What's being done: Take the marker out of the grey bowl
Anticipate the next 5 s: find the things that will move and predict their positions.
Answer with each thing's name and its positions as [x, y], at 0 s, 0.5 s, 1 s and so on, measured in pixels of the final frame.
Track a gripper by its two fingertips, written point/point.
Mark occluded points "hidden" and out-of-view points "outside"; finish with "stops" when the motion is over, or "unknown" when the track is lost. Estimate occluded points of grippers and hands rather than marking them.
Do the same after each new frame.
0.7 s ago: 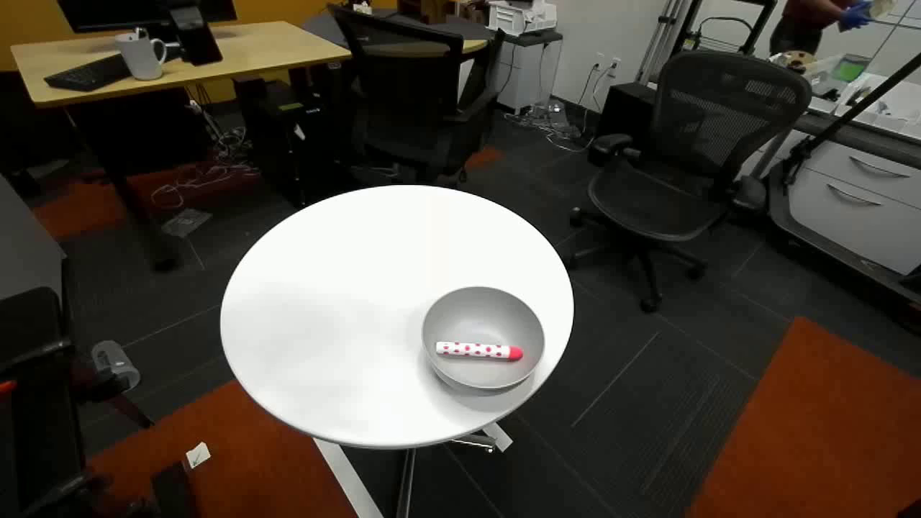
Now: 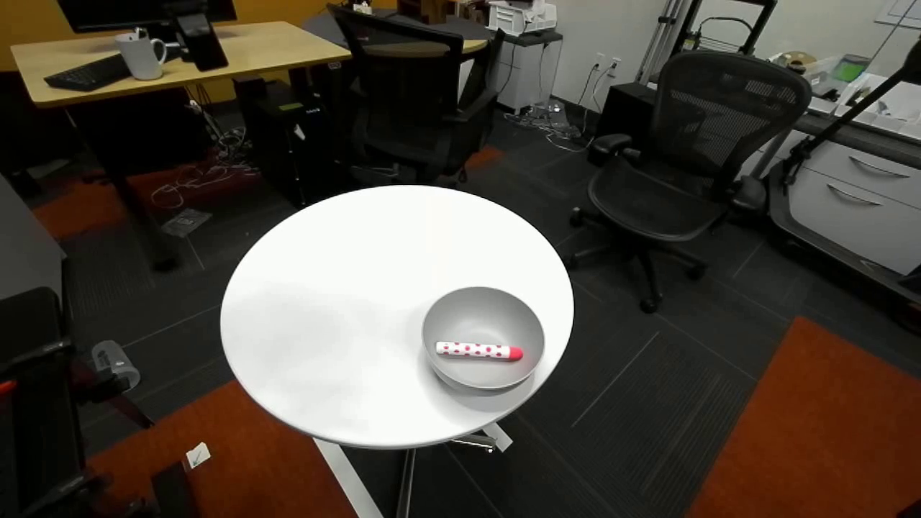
white marker with pink dots and cap: [479, 351] [479, 351] [479, 351] [479, 351] [479, 351] [479, 351] [479, 351] [479, 351] [479, 351] [482, 351] [504, 311]
gripper: [221, 65]/[203, 40] [327, 148]/[311, 115] [416, 243]/[404, 201] [448, 296]/[444, 249] [464, 331]/[462, 281] [470, 347]/[470, 298] [479, 359]/[480, 312] [484, 367]/[484, 320] [481, 371]/[482, 339] [486, 363]/[486, 353] [510, 324]/[509, 314]

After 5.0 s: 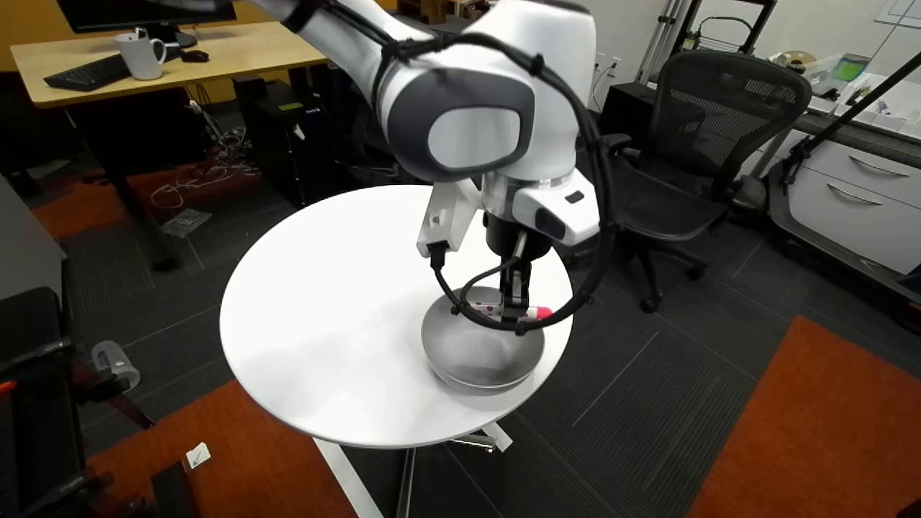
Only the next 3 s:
white marker with pink dots and cap: [504, 311] [435, 274] [367, 238] [304, 206] [309, 238] [313, 270] [317, 294]
gripper: [510, 324]/[509, 314] [474, 249]/[473, 240] [372, 204]/[372, 196] [315, 216]/[315, 209] [313, 268]/[313, 260] [320, 295]/[321, 286] [326, 304]/[328, 287]

